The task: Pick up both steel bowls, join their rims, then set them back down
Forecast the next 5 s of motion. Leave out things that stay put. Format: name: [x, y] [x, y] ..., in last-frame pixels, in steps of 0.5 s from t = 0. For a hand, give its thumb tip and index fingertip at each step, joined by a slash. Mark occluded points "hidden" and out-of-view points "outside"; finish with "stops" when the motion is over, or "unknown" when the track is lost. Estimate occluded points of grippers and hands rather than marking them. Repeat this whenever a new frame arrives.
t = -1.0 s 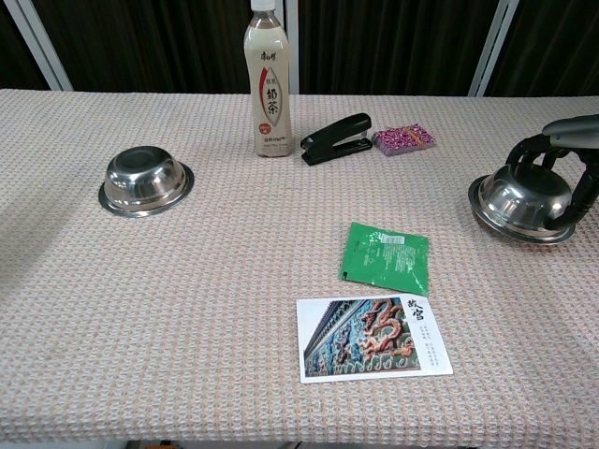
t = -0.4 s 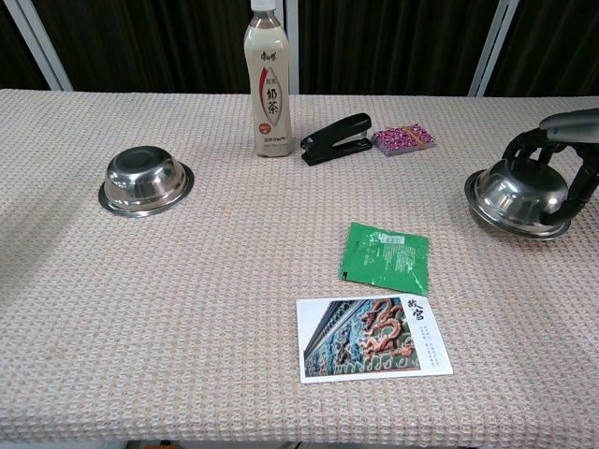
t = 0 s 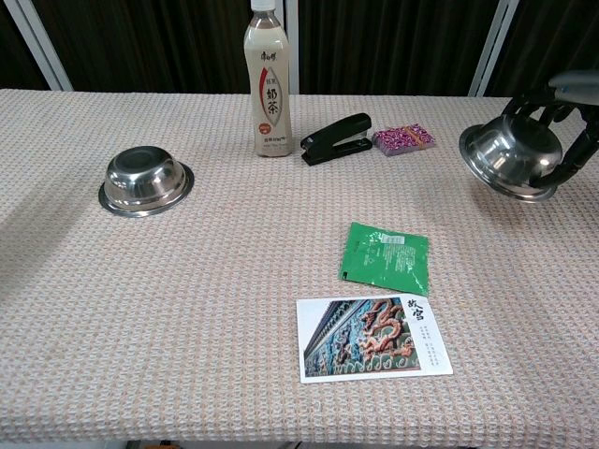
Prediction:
steel bowl: [146, 181] [146, 181] [146, 181] [146, 181] [146, 181] [147, 171] [152, 107] [172, 32] [224, 23] [249, 7] [263, 9]
steel bowl: [512, 157] [532, 32] [565, 0] [568, 0] [570, 0] [571, 0] [548, 6] [487, 29] [395, 31] [336, 12] [310, 10]
left robot hand: outside [40, 166]/[50, 68] [88, 185]/[111, 94] [123, 195]/[151, 115] [139, 202]/[170, 134] [143, 194]/[166, 140] [146, 122]/[154, 69] [152, 4]/[144, 0] [225, 7]/[208, 0] [245, 0]/[231, 0] [260, 0]/[245, 0]
right robot hand: [532, 183]/[504, 115] [530, 68]/[552, 0] outside outside [582, 0]/[594, 0] [578, 1]/[592, 0] [550, 13]/[569, 0] [483, 45]/[515, 0] [389, 46]/[424, 0] [330, 19]/[365, 0] [306, 14]/[338, 0]

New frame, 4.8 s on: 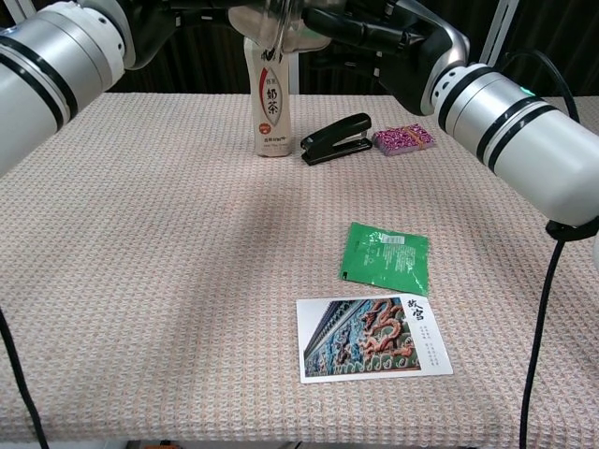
steel bowl: [259, 9] [269, 7] [250, 2] [255, 2] [255, 2] [242, 3] [242, 1] [248, 1] [224, 1] [169, 20] [82, 115]
steel bowl: [306, 11] [315, 7] [337, 7] [316, 7] [305, 6] [321, 2] [302, 2] [304, 2] [336, 2] [395, 23] [505, 120]
left robot hand: [256, 0]/[241, 0] [265, 0]/[251, 0] [246, 0]/[232, 0] [250, 0]/[236, 0] [250, 0]/[236, 0] [235, 0]/[223, 0] [236, 0]/[224, 0] [241, 0]/[229, 0] [218, 0]/[206, 0] [162, 24]/[156, 10] [73, 138]/[94, 69]
right robot hand: [304, 16]/[335, 0] [310, 11]/[343, 0] [333, 12]/[365, 0] [312, 12]/[344, 0] [302, 10]/[333, 0] [323, 4]/[350, 0] [300, 4]/[331, 0] [302, 3]/[333, 0] [338, 4]/[365, 0] [398, 38]/[420, 11] [520, 159]/[518, 70]

